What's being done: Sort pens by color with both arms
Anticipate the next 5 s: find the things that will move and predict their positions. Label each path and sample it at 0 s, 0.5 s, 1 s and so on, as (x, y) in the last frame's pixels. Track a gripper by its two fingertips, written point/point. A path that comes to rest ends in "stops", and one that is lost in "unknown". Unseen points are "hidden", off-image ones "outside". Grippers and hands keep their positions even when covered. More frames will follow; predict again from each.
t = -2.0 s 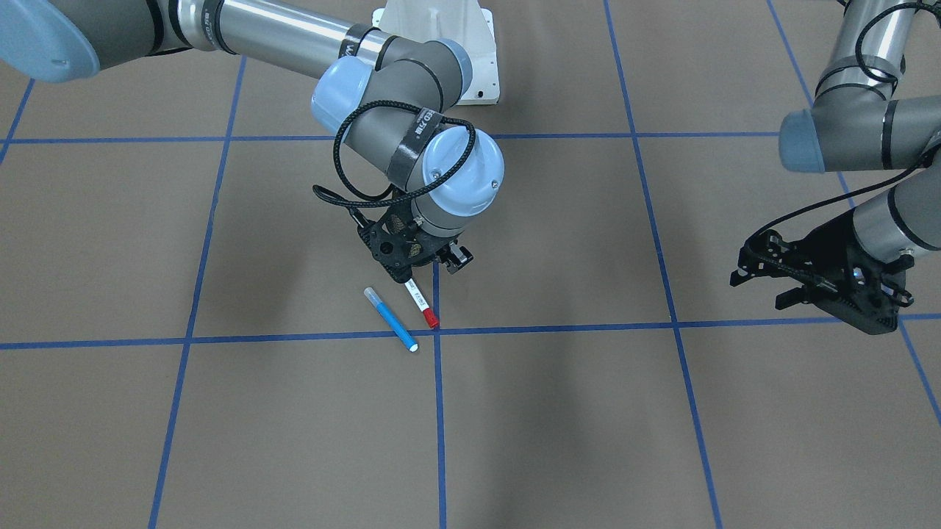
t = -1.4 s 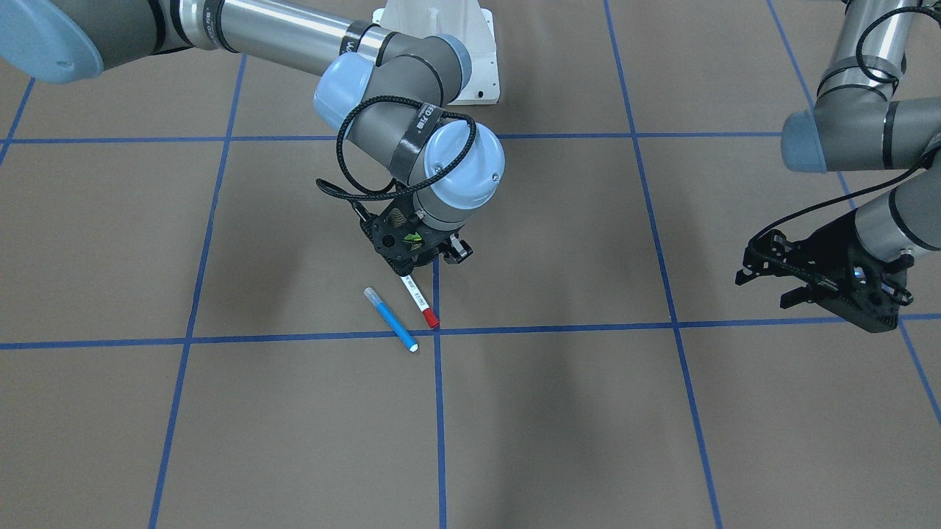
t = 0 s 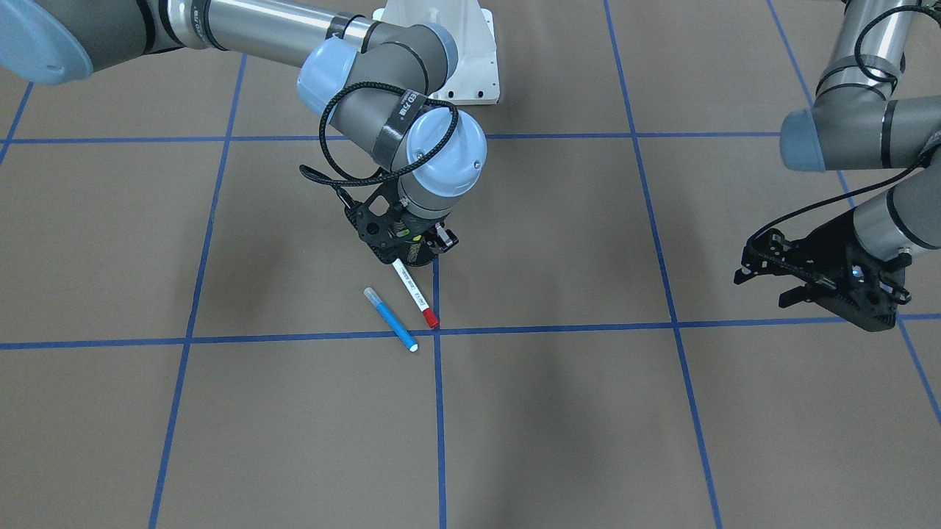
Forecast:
green highlighter: (410, 232) (410, 232) (410, 232) (410, 232) (410, 231) (410, 229) (410, 226) (411, 217) (420, 216) (443, 227) (461, 248)
robot's right gripper: (424, 238)/(401, 209) (420, 231)/(408, 215) (417, 226)/(412, 219) (419, 226)/(412, 217) (426, 228)/(412, 211) (431, 224)/(415, 205) (426, 219)/(419, 210) (429, 214)/(422, 205) (427, 190)/(419, 181) (445, 182)/(435, 175) (488, 248)/(474, 246)

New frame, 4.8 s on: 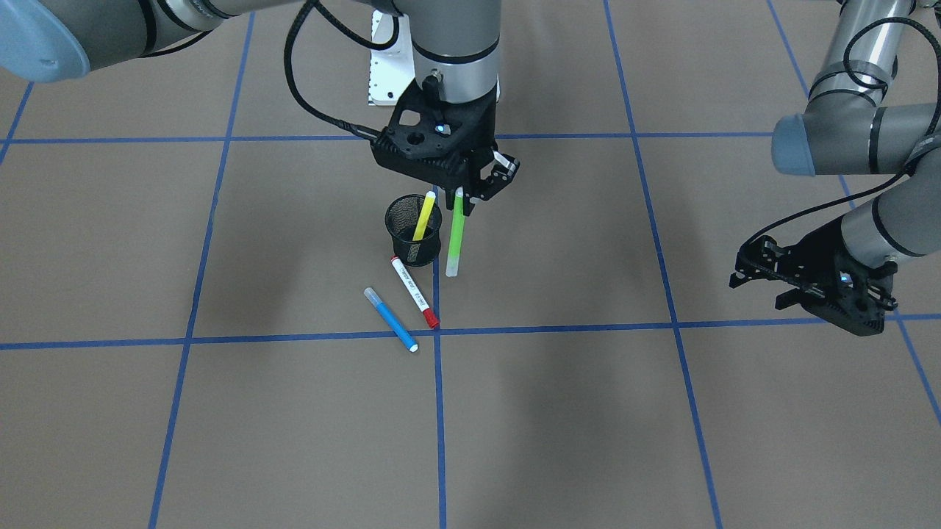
green highlighter: (456, 234) (469, 267) (481, 301) (474, 305) (461, 303) (457, 300) stops
robot's left gripper: (774, 303)/(731, 283) (775, 299)/(733, 282) (779, 300)/(738, 285) (782, 300)/(741, 285) (782, 299)/(742, 284) (782, 299)/(741, 284) (779, 301)/(737, 286) (753, 300)/(709, 288) (660, 274)/(616, 262) (559, 252)/(511, 231) (488, 232)/(438, 204)
robot's right gripper: (468, 212)/(455, 207) (496, 279)/(482, 280) (487, 287)/(475, 290) (472, 283)/(461, 288) (460, 285)/(450, 289) (462, 276)/(445, 283) (468, 247)/(421, 266) (407, 245)/(349, 264) (302, 285)/(235, 298) (209, 311)/(133, 315) (158, 322)/(82, 320)

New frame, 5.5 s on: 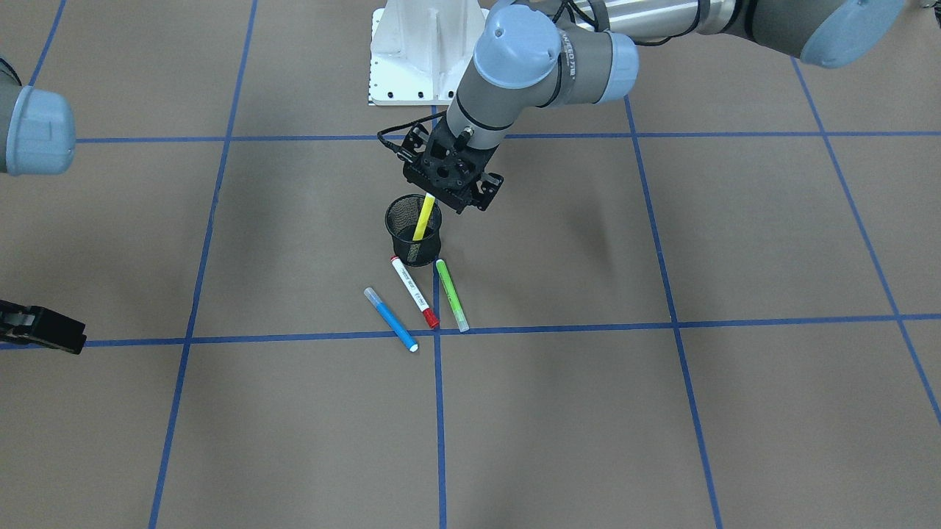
yellow highlighter: (421, 225) (421, 225) (420, 225) (419, 225) (419, 225) (416, 225) (414, 222) (415, 216) (424, 199) (448, 209) (472, 219)
robot's left gripper: (458, 211)/(412, 181) (445, 202)/(409, 177) (438, 201)/(408, 180) (438, 206)/(412, 188) (436, 207)/(416, 194) (430, 204)/(419, 196) (430, 203)/(420, 196) (429, 193)/(420, 187) (439, 174)/(430, 168) (463, 172)/(453, 166) (489, 186)/(478, 182)
robot's right gripper: (78, 344)/outside (49, 349)/outside (41, 352)/outside (39, 359)/outside stops

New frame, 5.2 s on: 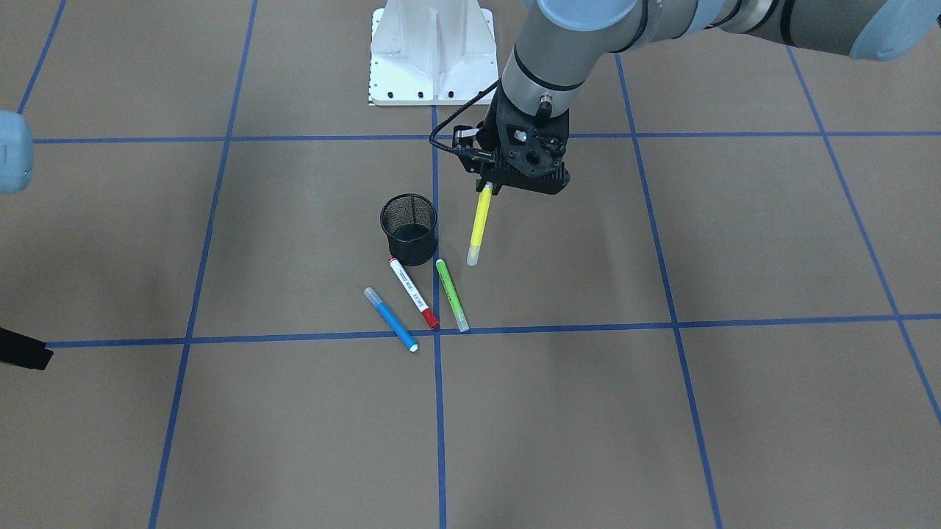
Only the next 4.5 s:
yellow highlighter: (481, 223) (483, 256) (485, 288) (479, 293) (473, 292) stops
robot's left gripper: (491, 191)/(479, 189) (485, 223)/(474, 224) (485, 261)/(476, 263) (478, 260)/(469, 262) (477, 264)/(466, 265) (507, 257)/(459, 258) (593, 266)/(532, 261) (828, 298)/(759, 281) outside outside
robot's right gripper: (42, 360)/outside (45, 359)/outside (50, 358)/outside (51, 358)/outside (51, 358)/outside (50, 360)/outside (4, 378)/outside outside outside outside

